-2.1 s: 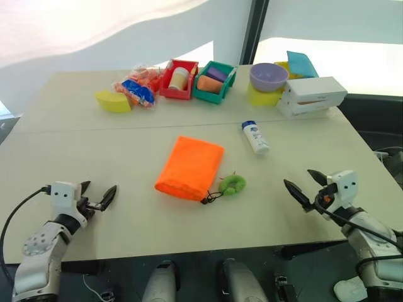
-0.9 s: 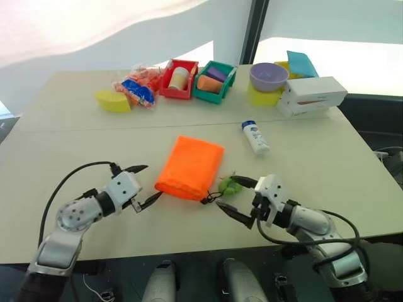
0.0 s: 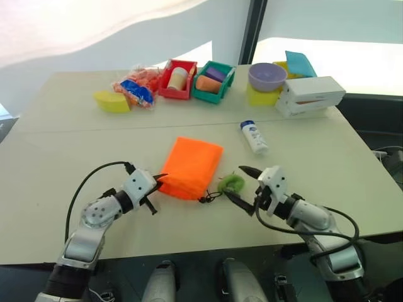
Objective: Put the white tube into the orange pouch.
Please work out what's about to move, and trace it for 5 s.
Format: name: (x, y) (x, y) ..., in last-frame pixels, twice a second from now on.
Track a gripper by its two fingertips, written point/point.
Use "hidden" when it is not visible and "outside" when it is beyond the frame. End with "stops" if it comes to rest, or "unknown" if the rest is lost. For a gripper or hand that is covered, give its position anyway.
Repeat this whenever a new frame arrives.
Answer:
white tube with blue cap: (256, 137) (255, 137) (255, 136) (245, 146) (216, 178) (195, 201) (199, 186) (201, 173) (196, 170) (191, 169) (187, 174)
green plush ring: (232, 185) (232, 185) (232, 185) (232, 185) (232, 185) (232, 185) (232, 184) (231, 184) hidden hidden (226, 178)
left gripper: (168, 174)/(164, 183) (161, 178)/(162, 187) (165, 178)/(164, 188) (166, 176)/(166, 186) (167, 172)/(170, 182) (169, 169)/(174, 179) (181, 175)/(183, 181) (191, 180)/(191, 182) (191, 179)/(191, 181) (190, 178)/(190, 180) (181, 175)/(181, 177)
right gripper: (238, 166)/(222, 191) (264, 144)/(244, 151) (266, 141)/(251, 144) (257, 151)/(244, 156) (233, 178)/(221, 189) (214, 199)/(203, 213) (216, 186)/(204, 198) (216, 174)/(204, 183) (208, 173)/(197, 181) (202, 173)/(194, 180) (204, 179)/(202, 182)

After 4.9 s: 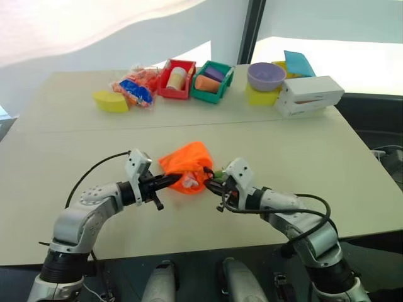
white tube with blue cap: (187, 174) (185, 174) (174, 175) (176, 174) (178, 172) (180, 175) hidden hidden hidden hidden hidden
orange drawstring pouch: (188, 167) (186, 165) (175, 171) (176, 171) (181, 171) (182, 172) stops
green plush ring: (225, 178) (230, 179) (218, 181) (217, 180) (235, 179) (237, 179) (244, 178) (248, 178) (248, 185) (244, 183) (243, 184)
left gripper: (182, 174)/(182, 176) (178, 178)/(178, 180) (149, 181)/(149, 183) (146, 162)/(156, 176) (152, 155)/(163, 167) (173, 159)/(183, 184) (206, 164)/(207, 194) (210, 166)/(211, 197) (207, 156)/(211, 185) (202, 152)/(209, 181) (211, 154)/(215, 185)
right gripper: (206, 179)/(204, 182) (195, 176)/(193, 178) (220, 181)/(219, 184) (215, 177)/(205, 195) (232, 178)/(228, 183) (234, 179)/(230, 184) (239, 178)/(237, 182) (242, 176)/(240, 180) (243, 182)/(240, 186) (240, 180)/(237, 184) (239, 180)/(236, 184)

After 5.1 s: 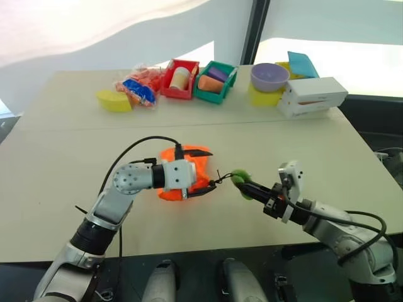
green plush ring: (243, 184) (248, 185) (259, 196) (241, 204) (237, 206) (244, 203) (266, 192) (266, 191) (278, 191) (268, 190) (255, 185)
left gripper: (213, 154)/(217, 186) (218, 160)/(219, 191) (206, 170)/(210, 199) (186, 171)/(197, 198) (179, 167)/(191, 192) (181, 162)/(192, 189) (192, 155)/(201, 184) (215, 155)/(217, 189) (213, 155)/(217, 187) (217, 152)/(222, 184) (218, 155)/(223, 186)
right gripper: (239, 180)/(236, 184) (244, 181)/(241, 185) (254, 193)/(251, 197) (239, 198)/(234, 211) (236, 187)/(229, 208) (237, 196)/(234, 203) (259, 182)/(256, 187) (256, 180)/(253, 184) (268, 180)/(265, 185) (261, 180)/(257, 185) (250, 178)/(247, 183)

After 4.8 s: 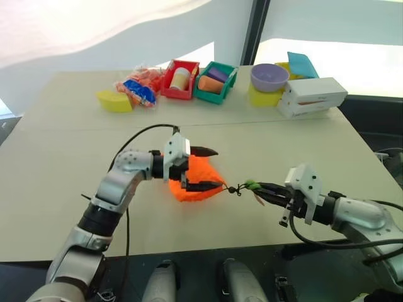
green plush ring: (260, 191) (247, 177) (240, 173) (244, 185) (255, 220) (257, 228) (258, 228) (255, 213) (253, 198) stops
left gripper: (219, 154)/(224, 184) (217, 158)/(220, 189) (209, 156)/(218, 186) (205, 153)/(216, 184) (204, 153)/(213, 183) (202, 152)/(212, 181) (201, 152)/(212, 181) (202, 152)/(212, 181) (207, 148)/(216, 178) (226, 150)/(231, 181) (229, 156)/(238, 184)
right gripper: (255, 184)/(253, 189) (242, 169)/(239, 174) (233, 163)/(230, 168) (235, 173)/(231, 185) (242, 202)/(236, 231) (240, 190)/(228, 214) (226, 198)/(223, 207) (232, 186)/(232, 190) (241, 172)/(241, 175) (238, 171)/(238, 174) (235, 174)/(235, 177)

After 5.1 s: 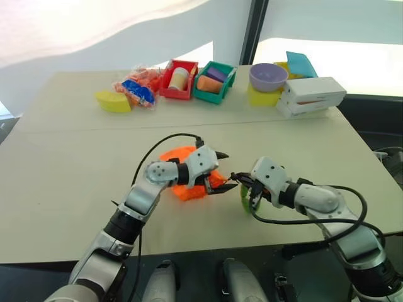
left gripper: (229, 157)/(239, 184) (231, 162)/(237, 180) (233, 167)/(234, 173) (233, 162)/(234, 182) (236, 159)/(235, 187) (241, 163)/(236, 188) (242, 168)/(235, 188) (240, 171)/(236, 185) (239, 175)/(237, 182) (226, 172)/(227, 182) (206, 162)/(212, 186)
right gripper: (235, 174)/(234, 177) (236, 172)/(235, 176) (237, 171)/(235, 175) (236, 174)/(235, 177) (237, 177)/(236, 180) (235, 178)/(234, 181) (235, 178)/(234, 181) (236, 177)/(236, 181) (238, 177)/(237, 180) (238, 177)/(235, 185) (242, 174)/(234, 192)

